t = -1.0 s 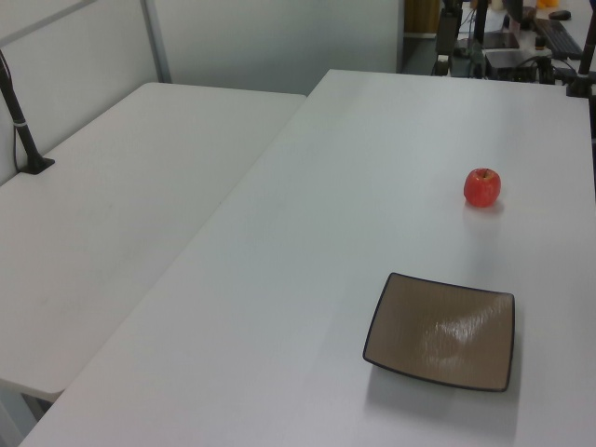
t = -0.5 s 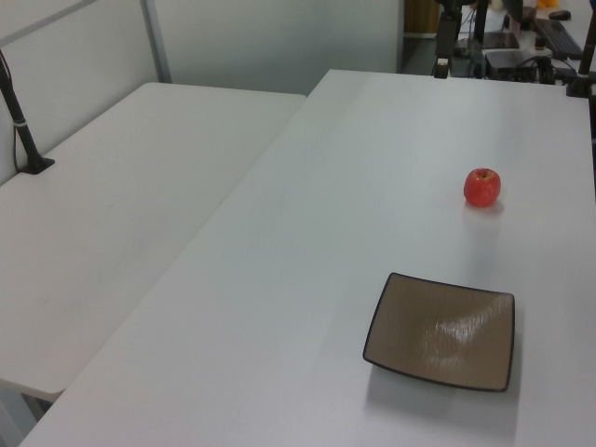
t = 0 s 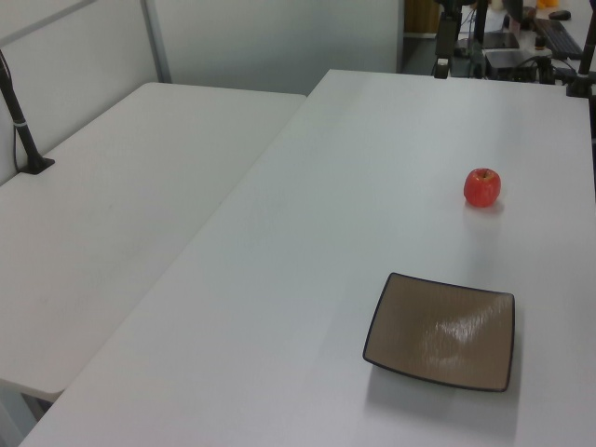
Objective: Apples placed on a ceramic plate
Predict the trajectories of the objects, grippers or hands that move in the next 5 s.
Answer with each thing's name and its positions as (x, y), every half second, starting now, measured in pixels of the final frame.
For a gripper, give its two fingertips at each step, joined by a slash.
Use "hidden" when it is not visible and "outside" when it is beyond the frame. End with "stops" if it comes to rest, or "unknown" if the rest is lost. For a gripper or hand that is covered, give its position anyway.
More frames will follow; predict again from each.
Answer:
red apple: (482, 187) (482, 187) (482, 187) (482, 187) (482, 187) (482, 187) (482, 187) (482, 187) (478, 178) (472, 148) (466, 97)
gripper: (445, 62)/(440, 78) (447, 64)/(448, 80) (462, 78)/(473, 94) (469, 100)/(482, 119) (471, 135)/(484, 155) (477, 152)/(492, 173) (477, 175)/(492, 196) (477, 181)/(492, 201) (478, 182)/(490, 199) (473, 154)/(484, 171) (470, 93)/(478, 107)

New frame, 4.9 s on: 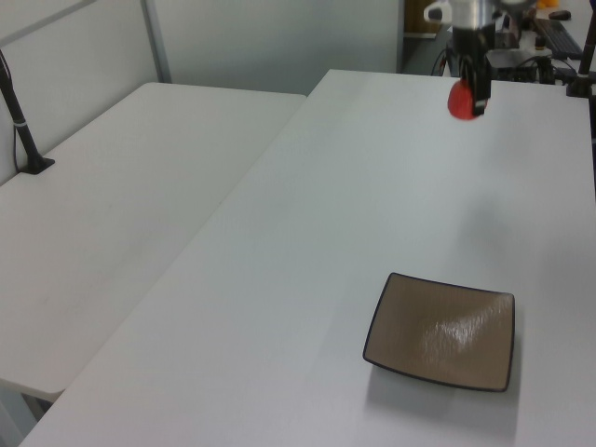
red apple: (468, 100) (460, 91) (453, 131) (458, 202) (453, 273) (438, 312) (438, 319) stops
gripper: (468, 104)/(477, 118) (460, 93)/(470, 108) (455, 131)/(466, 149) (464, 191)/(478, 211) (455, 269)/(465, 294) (442, 314)/(450, 342) (437, 303)/(447, 339) (418, 260)/(424, 294) (432, 138)/(426, 164) (455, 67)/(438, 85) (447, 55)/(438, 71)

